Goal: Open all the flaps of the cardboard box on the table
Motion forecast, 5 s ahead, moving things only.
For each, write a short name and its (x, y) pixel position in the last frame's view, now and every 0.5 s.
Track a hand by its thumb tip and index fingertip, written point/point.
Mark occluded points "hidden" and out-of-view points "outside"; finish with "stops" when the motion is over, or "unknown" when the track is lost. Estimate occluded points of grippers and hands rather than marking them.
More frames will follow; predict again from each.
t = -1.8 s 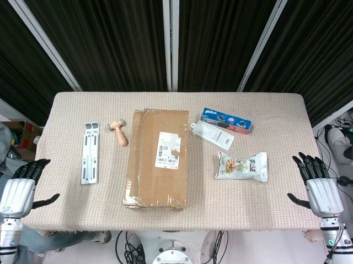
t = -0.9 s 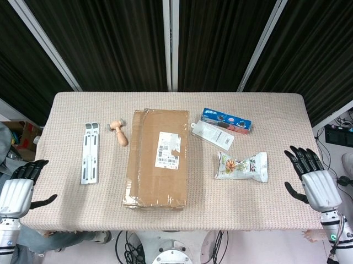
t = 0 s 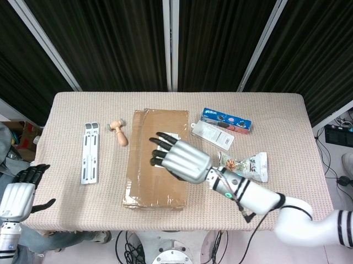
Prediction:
cardboard box: (158, 159) (158, 159) (158, 159) (158, 157) (159, 157) (163, 157) (167, 158) (163, 161) stops
left robot hand: (55, 200)/(50, 166) (50, 200)/(44, 166) (49, 199)/(44, 165) (50, 200)/(45, 166) (50, 201)/(46, 167) (53, 203)/(50, 169) (61, 200)/(58, 166) (80, 193)/(78, 159) (138, 178)/(142, 149) (183, 172)/(186, 151) (185, 169)/(185, 151)
right robot hand: (165, 169)/(151, 163) (147, 181)/(135, 176) (141, 185)/(130, 181) (149, 180)/(138, 174) (159, 176)/(148, 170) (183, 177)/(173, 172) (232, 171)/(218, 156) (280, 163)/(270, 134) (312, 175)/(316, 142) (322, 178)/(329, 146) (322, 176)/(328, 144)

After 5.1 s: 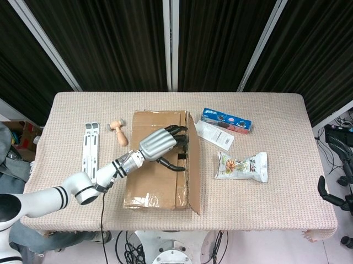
cardboard box: (163, 161) (161, 161) (157, 160) (158, 157) (153, 158) (142, 161) (151, 161) (154, 161) (154, 162) (154, 164) (154, 164)
left robot hand: (185, 169)/(184, 151) (181, 172)/(179, 154) (178, 169)/(173, 150) (163, 160)/(156, 142) (130, 151)/(122, 136) (94, 140)/(86, 130) (110, 147)/(112, 139) (150, 162)/(153, 150) (160, 166)/(161, 156) (159, 166)/(156, 158) (148, 175)/(148, 172)
right robot hand: (322, 176)/(328, 144) (323, 173)/(330, 141) (324, 173)/(333, 140) (320, 173)/(330, 140) (315, 173)/(323, 141) (309, 172)/(315, 140) (314, 171)/(321, 138) (330, 168)/(346, 147) (331, 165)/(350, 143) (333, 164)/(351, 141) (332, 164)/(348, 138)

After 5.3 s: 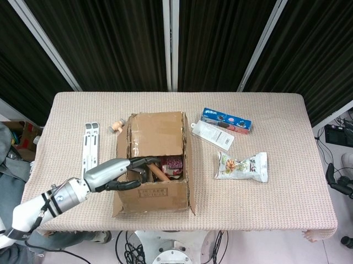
cardboard box: (154, 164) (154, 172) (155, 176) (156, 175) (156, 174) (156, 174) (156, 174) (156, 173) (156, 172) (156, 170) (155, 161)
left robot hand: (140, 183)/(143, 182) (128, 201)/(137, 210) (114, 182)/(119, 164) (88, 165)/(81, 122) (44, 171)/(28, 130) (26, 182)/(11, 142) (23, 184)/(7, 144) (24, 183)/(8, 143) (25, 181)/(12, 141) (26, 180)/(16, 139) (26, 178)/(17, 137)
right robot hand: (331, 163)/(345, 136) (328, 168)/(340, 136) (299, 171)/(309, 134) (257, 170)/(258, 128) (195, 162)/(181, 126) (147, 158)/(132, 131) (146, 159)/(133, 132) (152, 151)/(137, 121) (156, 135)/(139, 104) (160, 110)/(144, 78) (160, 94)/(146, 60)

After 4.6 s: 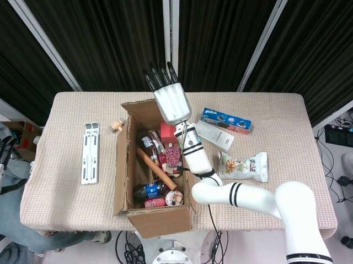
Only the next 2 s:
cardboard box: (156, 168) (154, 160) (155, 167) (156, 172) (156, 172)
left robot hand: (26, 180)/(17, 139) (26, 178)/(17, 137) (31, 179)/(22, 138) (38, 181)/(26, 141) (46, 186)/(31, 146)
right robot hand: (161, 104)/(145, 73) (160, 91)/(146, 57) (179, 102)/(169, 69) (218, 121)/(214, 90) (311, 164)/(321, 129)

